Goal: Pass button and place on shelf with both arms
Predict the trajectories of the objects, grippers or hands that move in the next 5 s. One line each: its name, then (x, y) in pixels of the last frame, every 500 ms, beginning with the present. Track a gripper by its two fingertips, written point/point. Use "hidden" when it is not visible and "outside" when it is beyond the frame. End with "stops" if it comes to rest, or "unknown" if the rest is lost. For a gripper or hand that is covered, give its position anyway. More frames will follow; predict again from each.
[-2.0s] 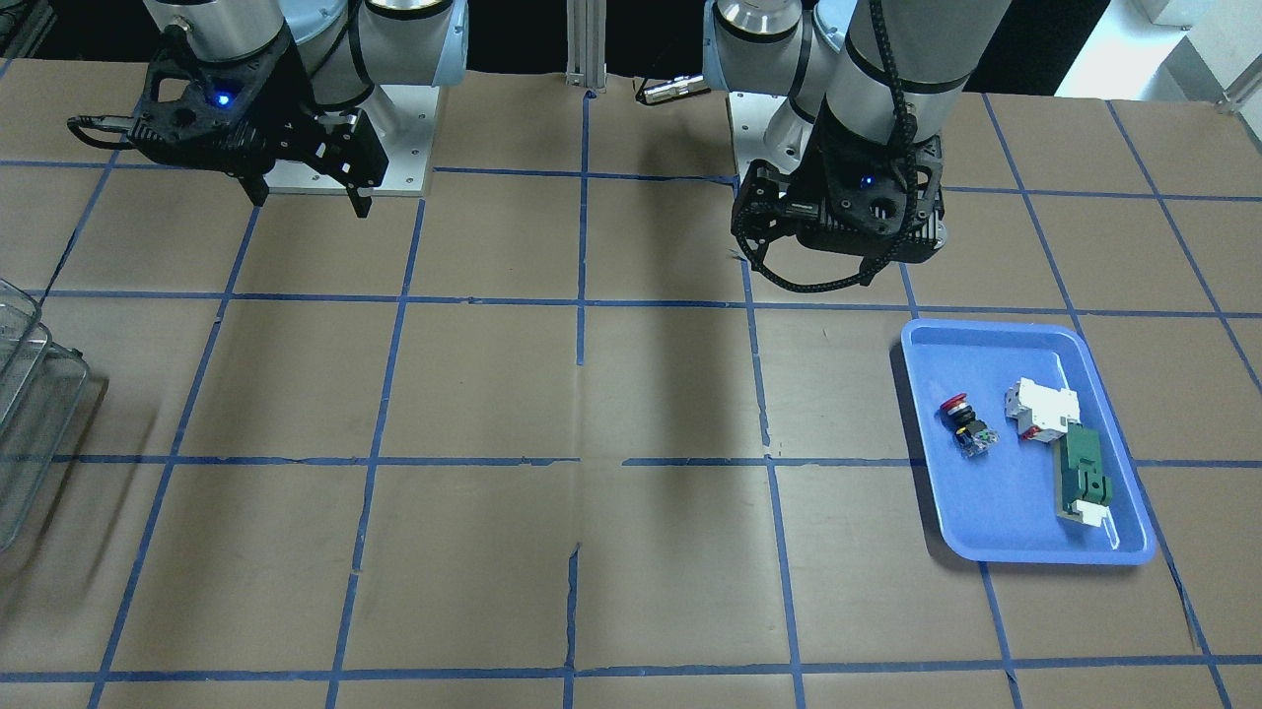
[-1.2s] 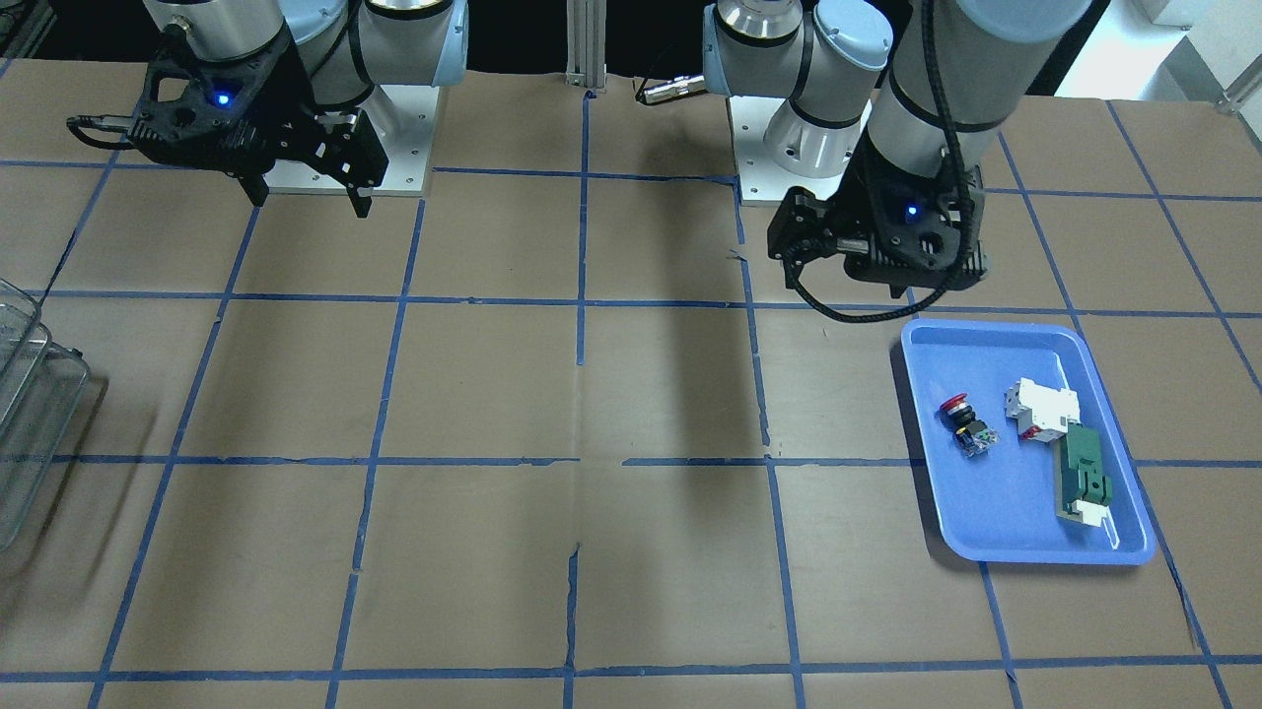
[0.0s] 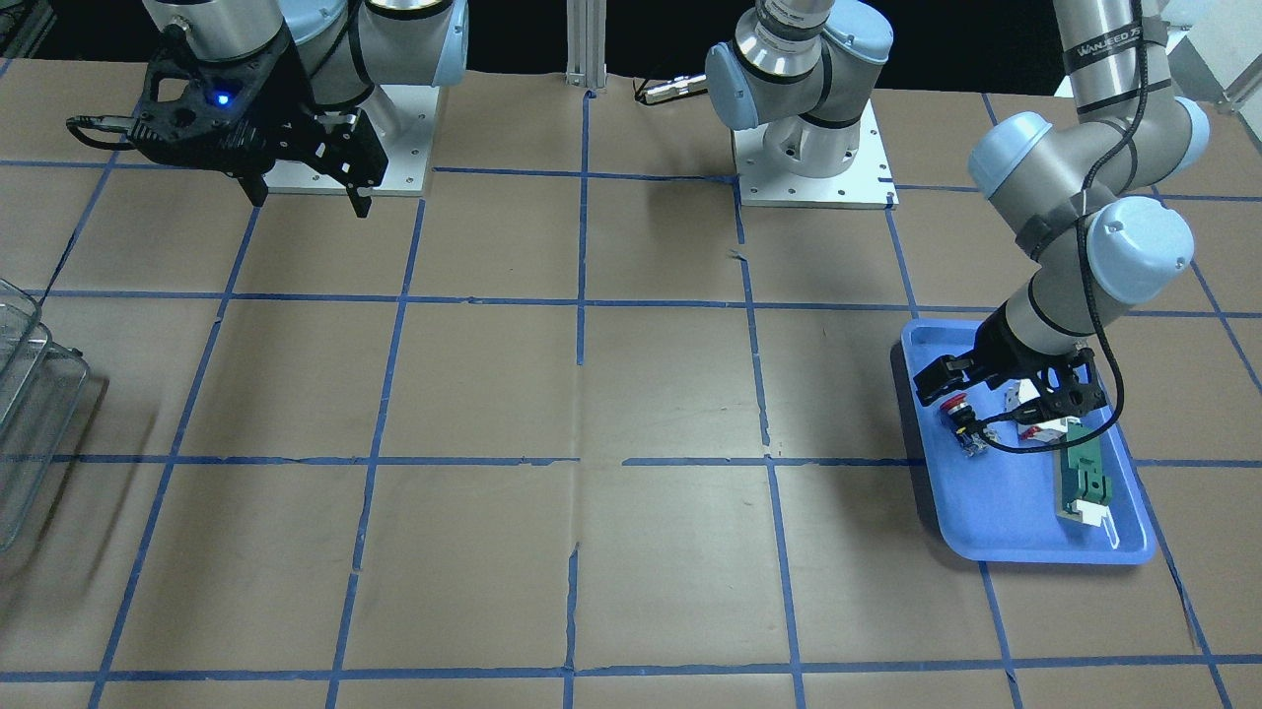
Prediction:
red-capped push button: (966, 423) (966, 423) (966, 424) (970, 428) (956, 430) (861, 419) (761, 409) (649, 400) (566, 396) (482, 373) (424, 354)
robot's left gripper: (983, 384)/(925, 400) (986, 394)/(937, 411) (971, 401)/(936, 413) (964, 406)/(939, 412) (972, 418)/(943, 415) (912, 414)/(880, 400) (804, 399)/(779, 374) (683, 411)/(674, 378) (593, 418)/(592, 384) (487, 396)/(489, 362) (456, 381)/(459, 348)
robot's right gripper: (361, 212)/(264, 201) (362, 212)/(264, 201) (363, 214)/(266, 203) (362, 218)/(268, 207) (357, 220)/(263, 208) (327, 233)/(247, 210) (332, 256)/(289, 216) (311, 285)/(293, 227) (343, 277)/(332, 212) (328, 309)/(336, 239) (311, 342)/(328, 268)

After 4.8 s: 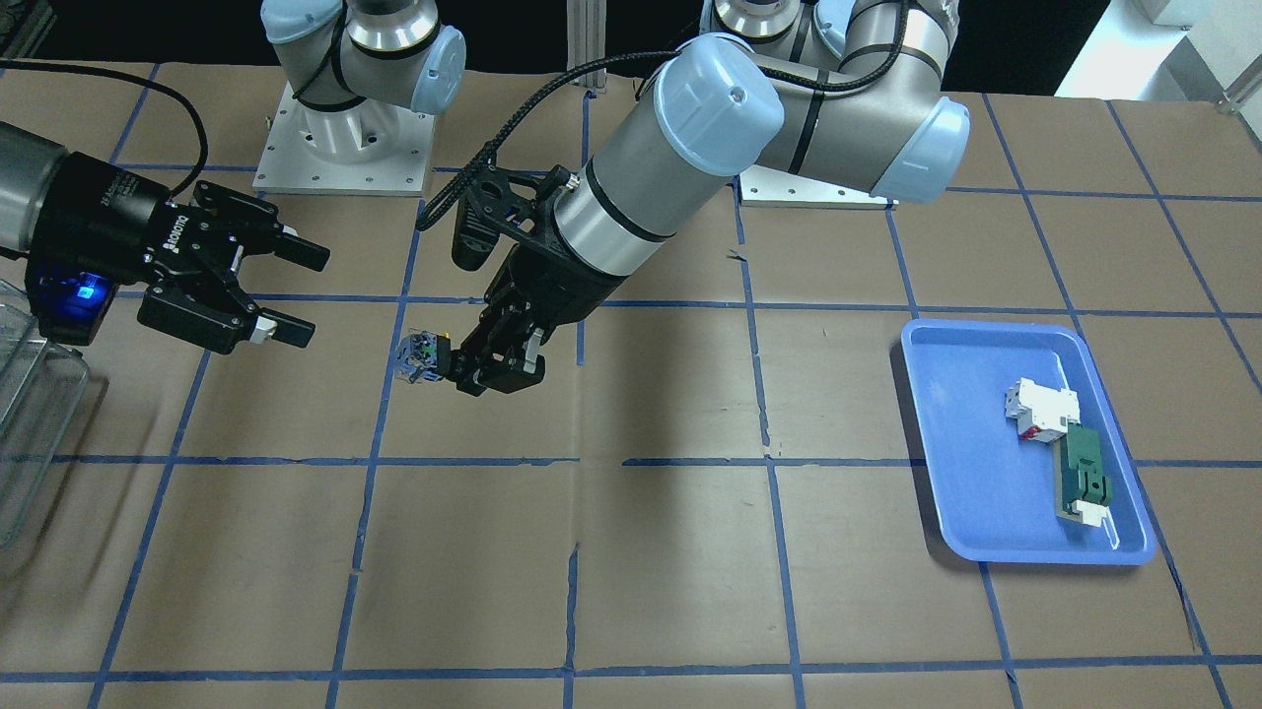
red-capped push button: (434, 360) (410, 345) (390, 334) (379, 330) (368, 327) stops
robot's left gripper: (466, 387)/(469, 354) (448, 377)/(452, 344) (416, 366)/(423, 334) (396, 360)/(405, 328) stops
robot's right gripper: (313, 334)/(328, 262) (306, 359)/(327, 280) (317, 377)/(337, 297) (341, 390)/(358, 309) (342, 387)/(359, 306) (345, 375)/(361, 293) (351, 371)/(365, 296) (364, 364)/(374, 304) (368, 355)/(375, 312) stops

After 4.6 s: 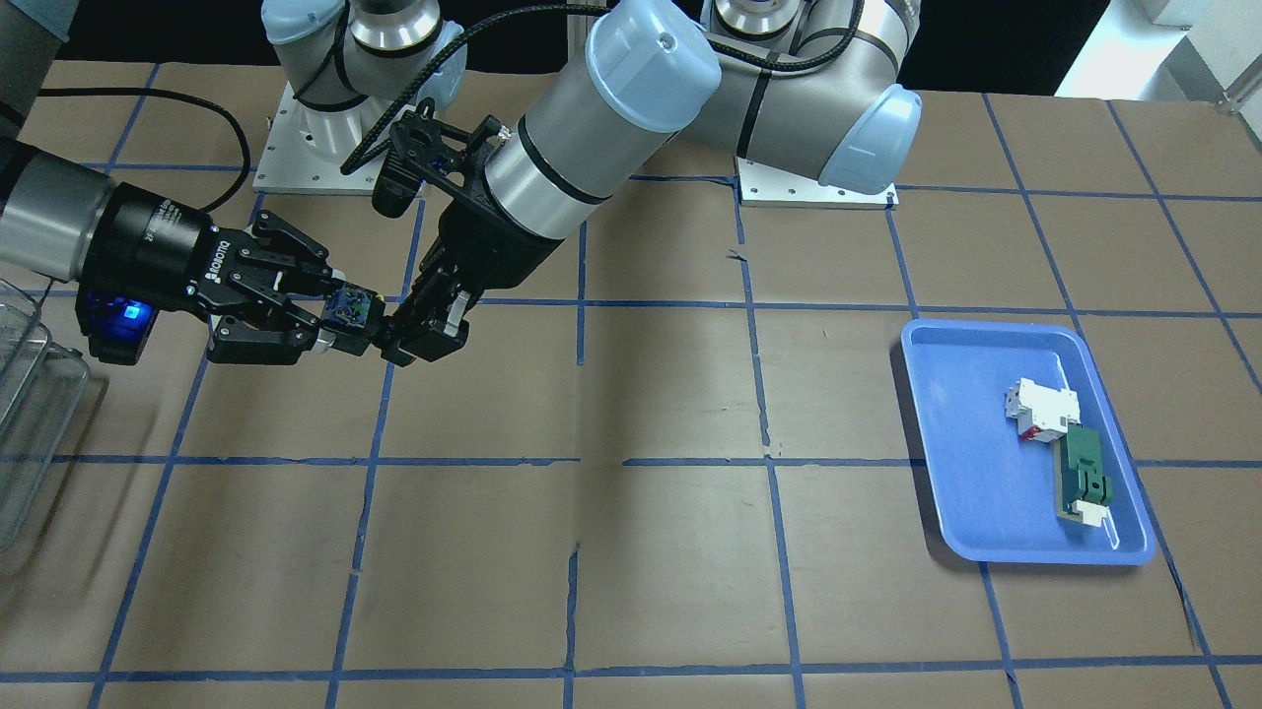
red-capped push button: (369, 321) (369, 322) (369, 324) (369, 325) (306, 326) (166, 317) hidden hidden hidden hidden hidden
robot's left gripper: (392, 356)/(400, 324) (394, 356)/(402, 325) (392, 363)/(405, 315) (411, 364)/(426, 290) (557, 361)/(543, 282) (749, 353)/(701, 280) (821, 309)/(760, 250) (886, 276)/(803, 238) (920, 256)/(829, 237) (937, 243)/(846, 235) (936, 237)/(846, 233)
robot's right gripper: (369, 346)/(376, 308) (368, 346)/(375, 308) (366, 346)/(374, 308) (363, 346)/(369, 308) (319, 344)/(317, 312) (172, 332)/(153, 310) outside outside outside outside outside

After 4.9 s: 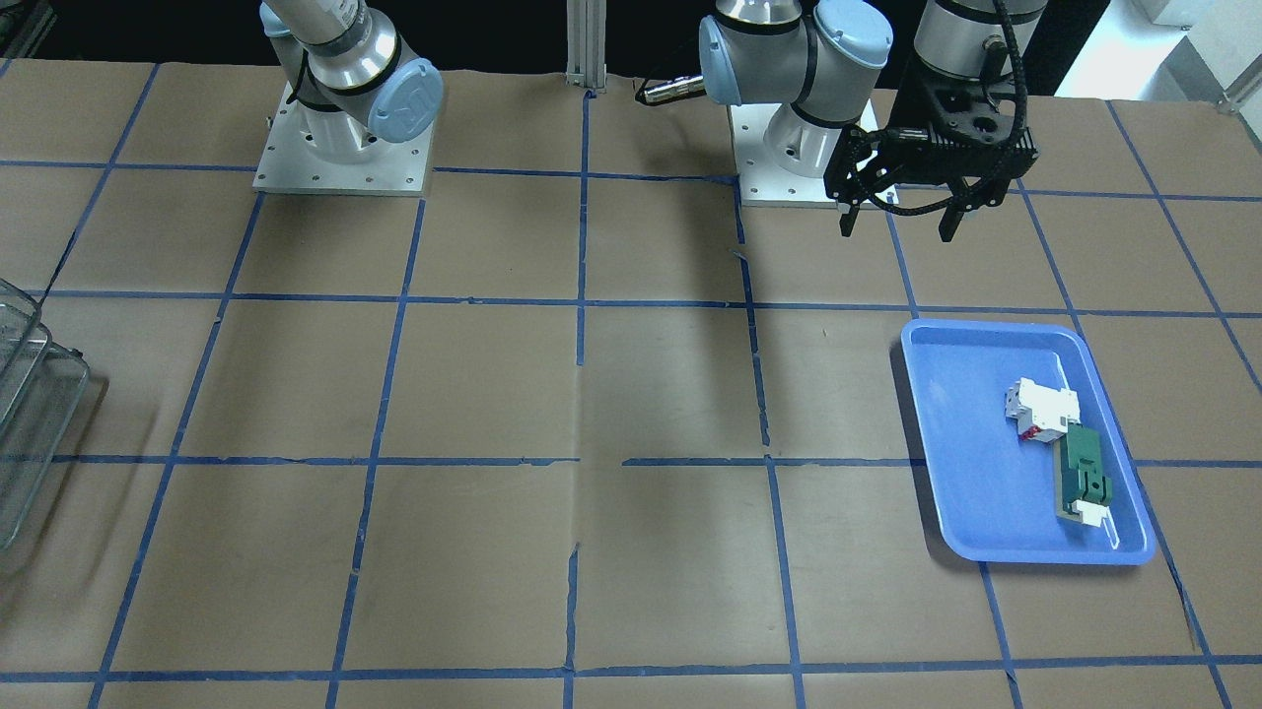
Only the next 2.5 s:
robot's left gripper: (936, 238)/(846, 233) (938, 243)/(849, 243) (926, 254)/(839, 259) (908, 267)/(820, 269) stops
robot's right gripper: outside outside outside (26, 283)/outside (233, 246)/(122, 246) (345, 210)/(243, 207)

